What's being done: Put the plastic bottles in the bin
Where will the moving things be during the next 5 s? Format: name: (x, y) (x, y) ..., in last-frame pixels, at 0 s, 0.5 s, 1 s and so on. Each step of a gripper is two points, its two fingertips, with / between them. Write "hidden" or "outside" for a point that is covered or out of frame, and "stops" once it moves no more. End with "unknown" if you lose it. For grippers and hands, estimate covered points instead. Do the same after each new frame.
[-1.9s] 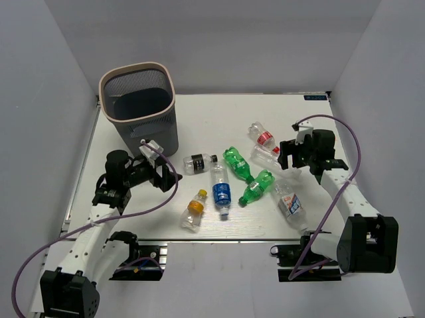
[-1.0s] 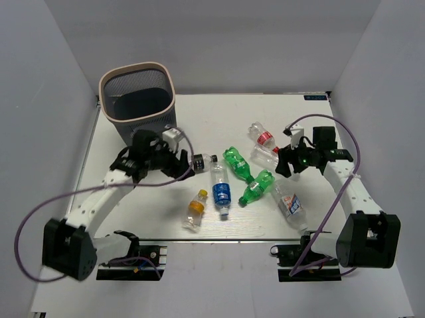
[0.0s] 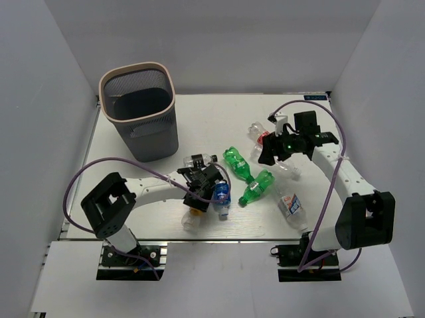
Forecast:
orange-label bottle with yellow cap: (194, 212) (193, 153) hidden hidden hidden (132, 130) stops
blue-label bottle: (220, 189) (220, 189) (220, 189) (220, 189) (224, 188) (227, 168) (214, 78) (176, 60) (158, 112) (153, 117) (145, 122)
robot's left gripper: (194, 206)/(203, 210) (200, 134)/(215, 137) (143, 77)/(161, 73) (110, 81)/(135, 71) (163, 90)/(187, 98) (177, 155)/(194, 167) (182, 163)/(198, 176) (182, 167)/(198, 181) (182, 161)/(198, 175) (190, 154)/(203, 170) (198, 157)/(204, 165)
robot's right gripper: (258, 161)/(270, 154) (239, 171)/(249, 166) (227, 177)/(236, 173) (219, 182)/(232, 178) (214, 185)/(230, 180) (221, 166)/(229, 162) (206, 70)/(215, 64) (168, 55)/(174, 47) (147, 82)/(158, 67) (232, 62)/(241, 55) (251, 123)/(265, 115)

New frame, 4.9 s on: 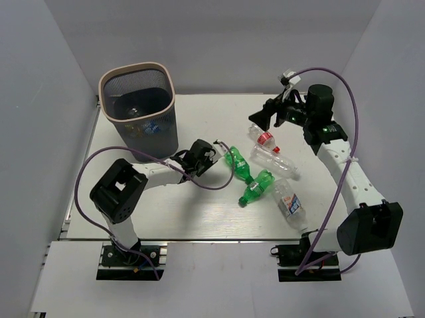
green bottle: (238, 164) (238, 164) (238, 164) (239, 165) (231, 100) (193, 73) (161, 93) (158, 123) (157, 124) (157, 124) hidden
green bottle: (257, 187) (257, 187) (257, 187) (257, 187) (257, 187) (257, 187) (257, 187) (257, 187) (257, 188) hidden (173, 64)
robot's left gripper: (197, 160)/(202, 166) (197, 91)/(209, 97) (146, 76)/(160, 75) (133, 84)/(158, 82) (189, 148)/(200, 158) (199, 190)/(208, 199) (205, 192)/(217, 205) (235, 183)/(247, 198) (253, 183)/(265, 197) (233, 158)/(246, 169) (183, 82)/(202, 85)
robot's right gripper: (249, 116)/(263, 106) (249, 149)/(263, 142) (233, 158)/(246, 150) (231, 166)/(242, 159) (224, 110)/(232, 104) (186, 56)/(194, 46) (147, 76)/(155, 60) (224, 52)/(224, 52) (276, 143)/(293, 138) (282, 170)/(298, 163) (278, 194)/(294, 186)

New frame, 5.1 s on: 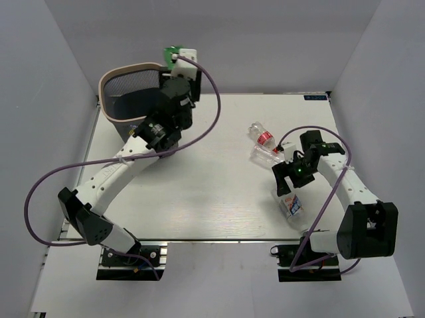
green bottle: (173, 64) hidden hidden (150, 110) (150, 110) (150, 111) (147, 113) stops
large clear bottle with blue, white and orange label: (290, 205) (290, 205) (286, 198) (258, 120) (188, 71) (156, 90) (156, 112) stops
clear unlabelled bottle: (274, 162) (274, 162) (274, 162) (274, 162) (274, 162) (274, 162) (274, 162) (274, 162) (274, 162) (274, 164) (252, 131)
robot's left gripper: (169, 77)/(189, 78) (122, 77)/(148, 73) (191, 112)/(210, 125) (191, 186)/(206, 196) (196, 194)/(210, 204) (200, 196)/(215, 206) (219, 179)/(234, 192) (230, 164)/(243, 180) (222, 172)/(238, 183) (212, 180)/(229, 190) (199, 189)/(217, 198)
robot's right gripper: (278, 194)/(294, 187) (280, 196)/(296, 188) (279, 202)/(288, 198) (251, 113)/(259, 106) (181, 66)/(187, 55) (148, 73)/(155, 57) (174, 60)/(176, 58) (267, 114)/(283, 105) (270, 161)/(282, 149) (272, 169)/(280, 160) (253, 147)/(258, 137)

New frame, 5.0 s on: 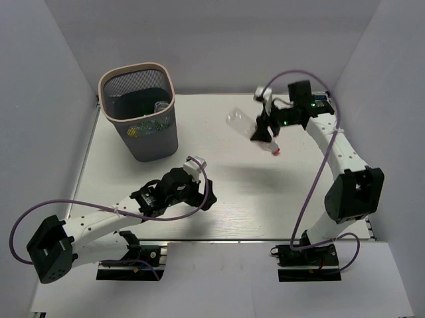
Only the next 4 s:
clear unlabelled bottle: (251, 130) (181, 59) (151, 89) (137, 111) (131, 121) stops
small red-label bottle: (263, 137) (263, 137) hidden (263, 137) (263, 137) (255, 126) (218, 88) (162, 69) (147, 104)
robot's right gripper: (249, 139)/(254, 129) (178, 71)/(182, 56) (145, 88)/(152, 70) (224, 56)/(224, 56) (254, 135)/(268, 126) (258, 144)/(264, 140) (213, 82)/(217, 69) (147, 82)/(151, 68) (144, 88)/(153, 69)

